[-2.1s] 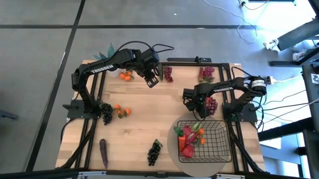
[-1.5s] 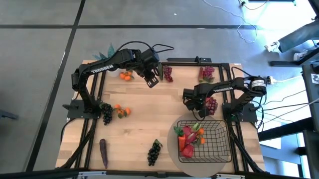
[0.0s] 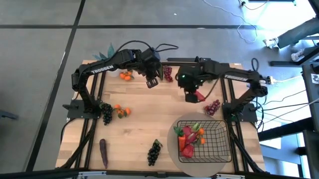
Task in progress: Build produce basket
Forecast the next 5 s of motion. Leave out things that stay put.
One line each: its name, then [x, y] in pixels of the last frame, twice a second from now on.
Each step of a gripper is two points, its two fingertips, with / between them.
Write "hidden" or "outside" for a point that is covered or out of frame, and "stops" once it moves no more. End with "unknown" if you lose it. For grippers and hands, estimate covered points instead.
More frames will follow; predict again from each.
red chili pepper: [197, 94] [202, 104] [206, 113] [211, 122] [211, 128] [210, 134] [204, 143] [196, 146] [194, 147] stops
robot's left gripper: [156, 73]/[157, 76] [165, 82]/[164, 85] [168, 83]/[167, 86] [169, 83]/[169, 86] [169, 79]/[169, 82] stops
robot's right gripper: [185, 90]/[185, 90] [198, 88]/[198, 88] [209, 95]/[209, 95] [208, 108]/[208, 108] [204, 116]/[204, 116] [204, 125]/[204, 125] [198, 133]/[198, 133] [189, 141]/[189, 141] [187, 143]/[187, 143] [186, 142]/[186, 142] [185, 141]/[185, 139]

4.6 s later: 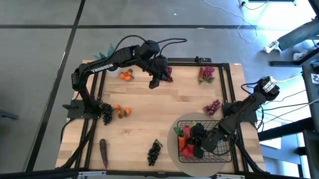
robot's left gripper: [170, 77]/[169, 80] [169, 77]/[169, 80] [169, 77]/[169, 80] [159, 82]/[159, 84] [157, 81]/[157, 83] [156, 78]/[157, 80] [158, 76]/[159, 79] stops
robot's right gripper: [186, 142]/[186, 142] [185, 141]/[185, 139] [187, 141]/[187, 139] [199, 118]/[200, 116] [213, 97]/[215, 96] [214, 106]/[216, 104] [201, 88]/[202, 87] [201, 84]/[203, 84] [200, 82]/[202, 82] [198, 83]/[200, 83] [201, 81]/[202, 81]

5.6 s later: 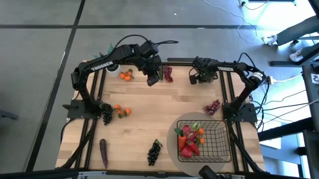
reddish sweet potato: hidden [198, 77] [194, 87] [195, 112] [198, 130] [198, 136] [198, 146] [197, 151] [197, 152] [199, 152] [200, 153]
robot's left gripper: [159, 76]/[160, 78] [159, 76]/[160, 78] [161, 81]/[160, 84] [162, 90]/[161, 93] [167, 102]/[166, 105] [168, 107]/[168, 111] [163, 110]/[162, 114] [161, 110]/[160, 114] [161, 110]/[159, 114] [155, 107]/[155, 111] [154, 88]/[156, 91]
robot's right gripper: [202, 81]/[202, 81] [203, 84]/[203, 84] [204, 90]/[204, 90] [205, 114]/[205, 114] [220, 135]/[220, 135] [213, 137]/[213, 137] [210, 147]/[210, 147] [204, 149]/[204, 149] [203, 148]/[202, 146] [205, 145]/[204, 142] [201, 122]/[201, 119]

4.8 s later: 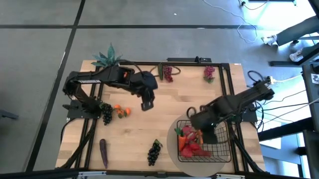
robot's left gripper: [154, 93]/[155, 97] [155, 82]/[157, 84] [158, 75]/[160, 76] [161, 74]/[164, 75] [158, 72]/[161, 72] [159, 73]/[162, 73] [160, 72]/[163, 73] [161, 64]/[163, 64] [158, 59]/[160, 59] [158, 62]/[161, 62] [159, 63]/[161, 64]
robot's right gripper: [203, 131]/[202, 128] [202, 105]/[203, 102] [207, 92]/[208, 89] [207, 83]/[209, 81] [207, 80]/[209, 77] stops

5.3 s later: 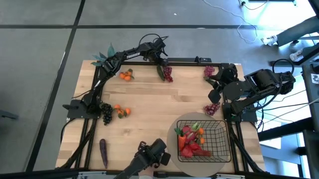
green cucumber: [160, 73] [156, 72] [153, 70] [157, 75] [168, 94] [185, 122] [187, 135] [190, 148] [189, 151] [188, 152] [187, 154]
robot's left gripper: [158, 64]/[160, 64] [159, 66]/[159, 66] [159, 60]/[159, 60] [167, 60]/[167, 60] [185, 90]/[185, 90] [197, 119]/[197, 119] [203, 145]/[203, 145] [205, 148]/[205, 148] [203, 149]/[203, 149] [200, 148]/[200, 148] [198, 146]/[198, 149]
robot's right gripper: [207, 80]/[208, 77] [206, 80]/[208, 77] [206, 82]/[208, 79] [207, 84]/[208, 81] [212, 88]/[213, 85] [218, 97]/[218, 94] [217, 97]/[218, 94] [219, 103]/[219, 100] [221, 108]/[221, 105] stops

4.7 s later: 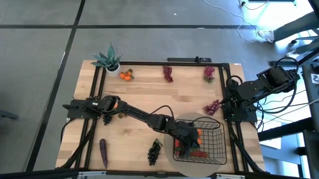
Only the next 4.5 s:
robot's left gripper: [199, 147]/[199, 148] [198, 145]/[198, 147] [193, 123]/[193, 126] [161, 106]/[163, 108] [137, 106]/[139, 107] [121, 106]/[123, 108] [107, 128]/[110, 129] [106, 140]/[109, 140] [101, 148]/[104, 149] [102, 164]/[105, 165]
robot's right gripper: [221, 108]/[221, 105] [221, 108]/[221, 105] [221, 107]/[220, 104] [219, 108]/[218, 105] [218, 109]/[217, 105] [214, 108]/[213, 105] [211, 105]/[210, 101] [211, 108]/[209, 105] [210, 110]/[209, 107] [204, 113]/[203, 110]

